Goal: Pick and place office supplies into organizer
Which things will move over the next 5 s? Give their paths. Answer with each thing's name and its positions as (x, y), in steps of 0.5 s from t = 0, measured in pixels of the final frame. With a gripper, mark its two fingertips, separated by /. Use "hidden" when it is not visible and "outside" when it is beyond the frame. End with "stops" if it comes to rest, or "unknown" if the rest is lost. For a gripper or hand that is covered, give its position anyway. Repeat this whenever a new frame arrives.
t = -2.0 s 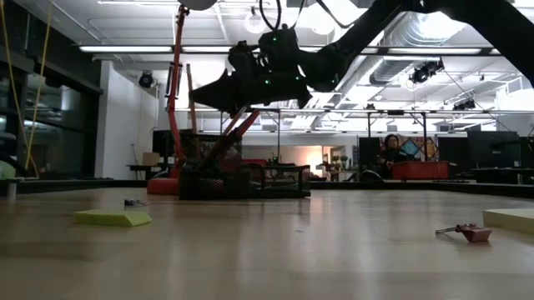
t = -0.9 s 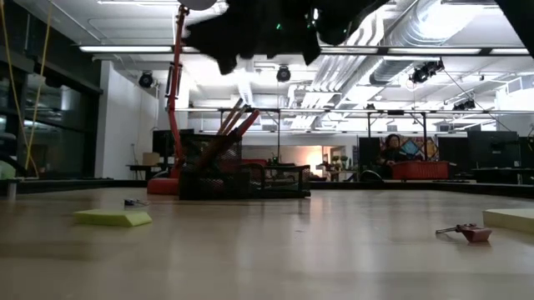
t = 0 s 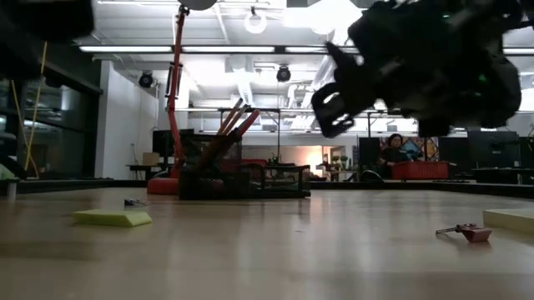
yellow-green eraser: (112, 217) (112, 217) (112, 217) (111, 216) (105, 210) (107, 210) (154, 169) (209, 123) (222, 145) (228, 152) hidden
robot's left gripper: (26, 45)/outside (115, 66)/(45, 71) (113, 131)/(63, 124) (133, 164)/(94, 164) (127, 207)/(86, 215) (108, 215)/(92, 218) (150, 170)/(149, 170) (207, 115)/(207, 115) (215, 144)/(215, 145) (217, 149)/(217, 150) (214, 156)/(214, 158)
robot's right gripper: (363, 13)/(332, 40) (425, 30)/(382, 57) (424, 52)/(383, 77) (435, 55)/(391, 80) (424, 64)/(383, 88) (415, 73)/(377, 95) (415, 73)/(376, 95) (408, 75)/(371, 97) (416, 84)/(378, 105) (412, 90)/(375, 111) (416, 91)/(378, 112)

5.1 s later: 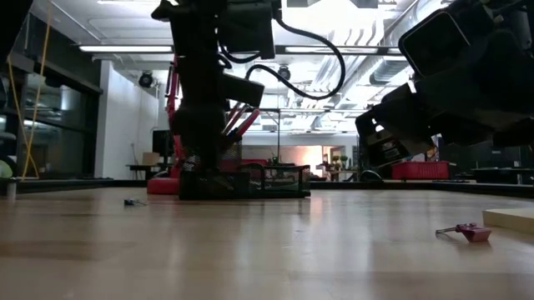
blue binder clip: (133, 203) (133, 203) (133, 203) (134, 203) (135, 203) (137, 203) (141, 202) (147, 202) (151, 202) stops
robot's left gripper: (213, 157)/(212, 160) (187, 159)/(181, 164) (152, 158)/(136, 162) (132, 177)/(109, 181) (136, 195)/(114, 200) (143, 196)/(121, 199) (143, 197)/(124, 200) (135, 201)/(133, 201) (146, 184)/(146, 184) (155, 166)/(154, 166) (170, 167)/(141, 170)
robot's right gripper: (418, 90)/(380, 111) (422, 97)/(383, 117) (410, 106)/(375, 125) (411, 106)/(375, 125) (399, 117)/(368, 134) (398, 121)/(367, 137) (394, 125)/(364, 141) (390, 126)/(361, 141) (390, 130)/(362, 144) (388, 134)/(361, 148) (386, 135)/(359, 148)

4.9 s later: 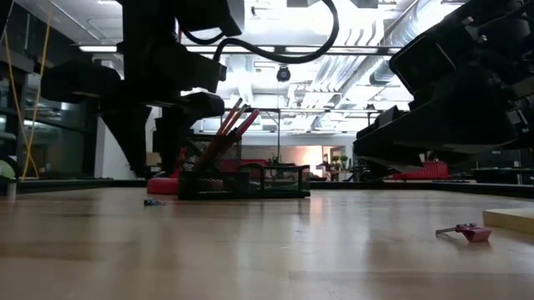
robot's left gripper: (167, 168)/(142, 170) (152, 191)/(125, 196) (160, 197)/(137, 200) (148, 205)/(146, 205) (168, 186)/(168, 186) (234, 165)/(234, 165) (170, 132)/(170, 132) (124, 139)/(124, 140) (120, 171)/(134, 179) (137, 186)/(146, 200) (153, 191)/(159, 206)
robot's right gripper: (386, 134)/(359, 148) (387, 133)/(360, 147) (381, 150)/(353, 162) (382, 151)/(353, 162) (376, 160)/(350, 170) (381, 172)/(355, 181) (379, 175)/(354, 183) (377, 164)/(351, 173) stops

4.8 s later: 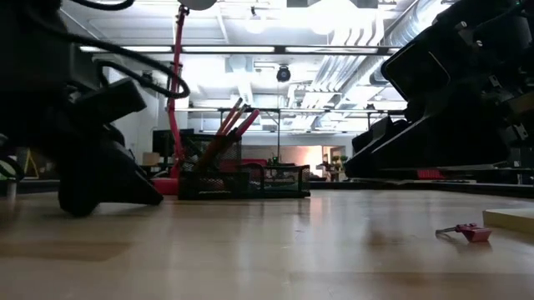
blue binder clip: hidden hidden (124, 208) (109, 210) (104, 210) (102, 209) (102, 209) (102, 209) hidden hidden (99, 205)
robot's left gripper: (147, 189)/(155, 205) (149, 203)/(152, 206) (129, 200)/(129, 200) (136, 163)/(136, 163) (113, 200)/(107, 207) (112, 185)/(95, 203) (106, 187)/(105, 197) (103, 196)/(105, 201) (106, 204)/(108, 211) (108, 204)/(108, 205) (115, 184)/(115, 184)

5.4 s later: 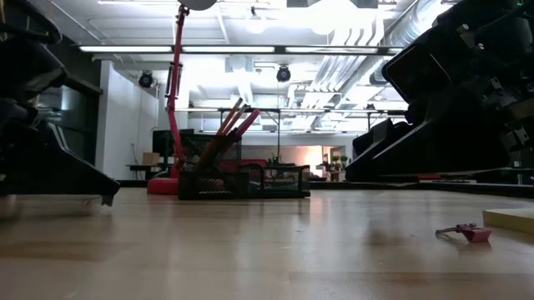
robot's left gripper: (117, 179)/(118, 179) (158, 150)/(158, 150) (251, 129)/(251, 129) (221, 154)/(221, 154) (214, 161)/(214, 162) (219, 148)/(222, 158) (284, 5)/(288, 2) outside outside outside outside
robot's right gripper: (375, 167)/(350, 175) (368, 166)/(345, 173) (365, 164)/(343, 172) (376, 167)/(352, 175) (376, 166)/(352, 174) (378, 173)/(353, 180) (380, 178)/(355, 185) (373, 149)/(350, 162) (403, 197)/(377, 212) (489, 55)/(453, 85) outside

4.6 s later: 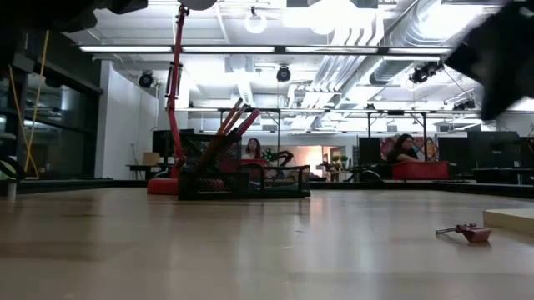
robot's right gripper: (519, 97)/(478, 117) outside outside outside outside outside outside outside outside outside (509, 166)/(489, 141)

